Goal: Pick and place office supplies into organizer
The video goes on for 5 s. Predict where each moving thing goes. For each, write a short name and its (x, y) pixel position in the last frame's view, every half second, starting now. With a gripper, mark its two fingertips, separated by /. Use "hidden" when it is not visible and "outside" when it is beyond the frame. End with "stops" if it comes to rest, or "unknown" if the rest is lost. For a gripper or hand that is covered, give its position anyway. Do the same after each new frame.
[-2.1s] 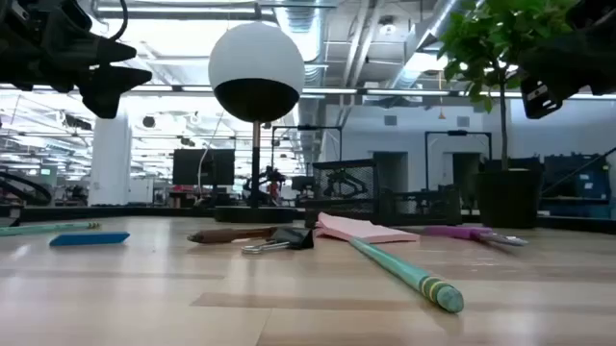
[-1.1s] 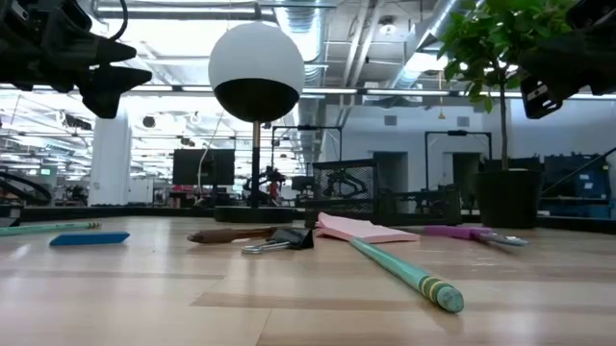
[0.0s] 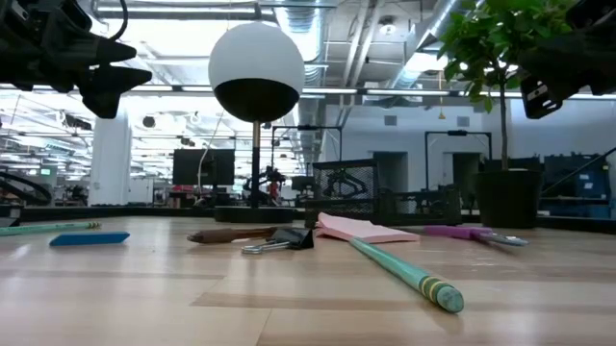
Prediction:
robot's left gripper: (150, 76)/(134, 55) (150, 76)/(134, 55) (150, 76)/(134, 55) (149, 76)/(133, 51) (151, 89)/(138, 66) (151, 92)/(138, 66) (162, 79)/(150, 54) (170, 93)/(174, 72) (179, 88)/(175, 59) (224, 21)/outside (211, 180)/(212, 173)
robot's right gripper: (537, 54)/(521, 65) (537, 54)/(521, 66) (537, 54)/(521, 65) (537, 54)/(521, 66) (519, 63)/(507, 73) (507, 44)/(497, 56) (504, 50)/(494, 61) (497, 41)/(484, 56) (471, 76)/(463, 90) (460, 79)/(457, 91) (463, 105)/(458, 116)

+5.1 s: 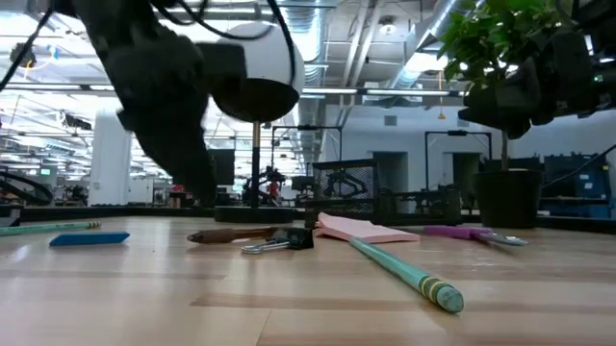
brown pen: (237, 235) (237, 235) (226, 230) (241, 192) (259, 203) (276, 229) (276, 229) (276, 229) (274, 228) (268, 227) (254, 226)
robot's left gripper: (211, 205)/(214, 202) (223, 228)/(230, 232) (201, 239)/(207, 241) (227, 216)/(227, 216) (287, 92)/(287, 92) (274, 154)/(274, 154) (289, 178)/(291, 179) (277, 188)/(279, 188) (275, 191)/(281, 192) (275, 220)/(286, 221) (258, 229)/(266, 232)
robot's right gripper: (462, 109)/(458, 119) (462, 114)/(457, 124) (462, 118)/(458, 127) (464, 127)/(460, 135) (464, 128)/(460, 136) (472, 150)/(469, 159) (475, 148)/(471, 157) (475, 148)/(471, 157) (475, 148)/(471, 157) (476, 150)/(472, 159) (477, 155)/(473, 163)

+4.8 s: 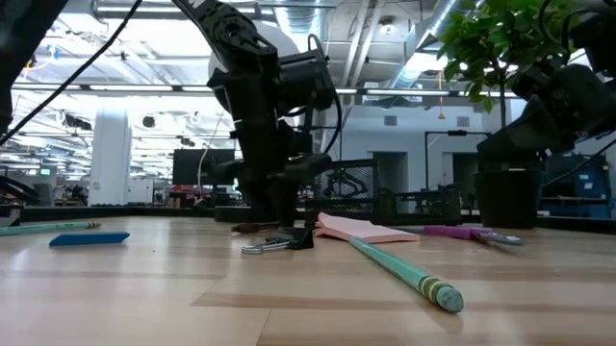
brown pen: (265, 227) (246, 203) (262, 92) (357, 48) (364, 136) (354, 185) stops
purple-handled scissors: (462, 234) (462, 234) (462, 234) (462, 234) (462, 234) (462, 234) (462, 234) (462, 234) (462, 234) (476, 235) (510, 240)
robot's left gripper: (271, 228)/(283, 230) (260, 229)/(261, 229) (292, 81)/(293, 81) (364, 32)/(365, 31) (373, 106)/(374, 105) (364, 134)/(371, 132) (381, 81)/(391, 77) (337, 21)/(342, 14) (338, 41)/(345, 34) (337, 44)/(343, 37) (327, 59)/(333, 53)
robot's right gripper: (477, 155)/(473, 163) (477, 155)/(473, 164) (477, 156)/(474, 164) (478, 156)/(474, 165) (478, 157)/(474, 165) (478, 157)/(474, 165) (478, 156)/(474, 165) (510, 178)/(498, 186) (490, 195)/(481, 199) (463, 238)/(461, 240) (503, 245)/(492, 250)

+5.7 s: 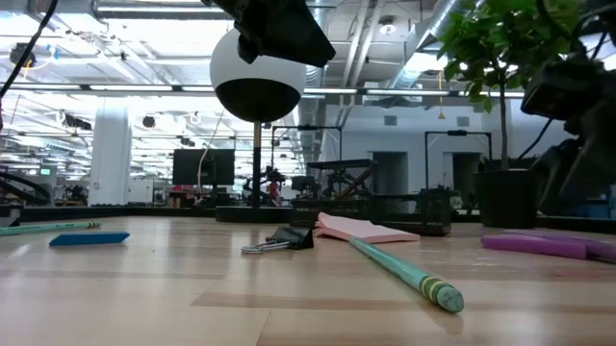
purple-handled scissors: (558, 246) (558, 246) (560, 240) (562, 235) (473, 160) (400, 97) (368, 89) (350, 116) (340, 137) (332, 151) (328, 157)
robot's left gripper: (326, 61)/(333, 54) (326, 61)/(333, 54) (325, 62)/(332, 55) (321, 65)/(328, 59) (313, 63)/(321, 59) (297, 46)/(306, 45) (296, 48)/(304, 48) (292, 54)/(300, 54) (293, 59)/(300, 58) (295, 60)/(303, 58) (290, 67)/(298, 65)
robot's right gripper: (565, 210)/(546, 220) (535, 221)/(530, 223) (536, 256)/(530, 250) (505, 236)/(505, 236) (425, 96)/(426, 96) (409, 78)/(410, 78) (382, 60)/(382, 60) (357, 91)/(357, 90) (344, 107)/(351, 101) (339, 119)/(355, 104) (351, 99)/(369, 81)

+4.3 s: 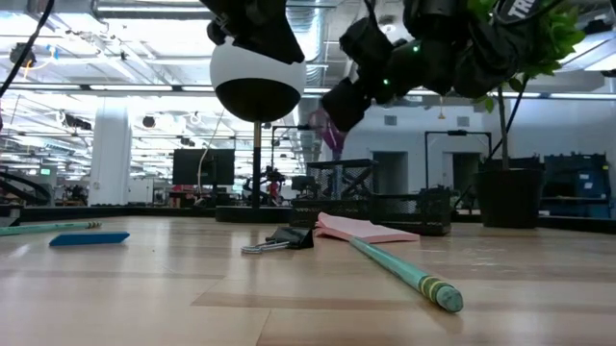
purple-handled scissors: (334, 149) (330, 155) (326, 161) (321, 166) stops
robot's left gripper: (294, 60)/(302, 58) (294, 62)/(302, 60) (287, 84)/(294, 80) (290, 111)/(297, 109) (302, 101)/(310, 96) (304, 99)/(312, 94) (304, 99)/(311, 96) stops
robot's right gripper: (337, 104)/(350, 93) (337, 115)/(355, 99) (381, 42)/(402, 28) outside outside (480, 122)/(462, 166) outside outside outside outside outside

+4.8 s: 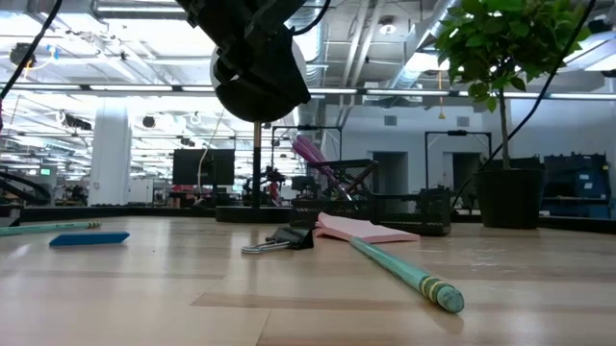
green pencil: hidden (560, 188) (431, 77) (398, 111) (364, 146) (338, 174) (341, 179) (341, 179) (341, 179) (341, 179) hidden
robot's left gripper: (300, 101)/(308, 99) (298, 98)/(306, 96) (293, 92)/(301, 93) (290, 86)/(298, 88) (280, 69)/(288, 71) (280, 69)/(289, 71) (283, 84)/(292, 83) (285, 111)/(284, 104) (355, 86)/(339, 82) (420, 179)/(388, 183) (444, 209)/(386, 222)
robot's right gripper: outside (496, 169)/(496, 169) (422, 58)/(423, 58) (358, 69)/(358, 69) (333, 109)/(334, 109) (322, 142)/(327, 142) (322, 81)/(331, 85) (368, 73)/(371, 79) (385, 42)/(387, 53) outside/(425, 12) outside

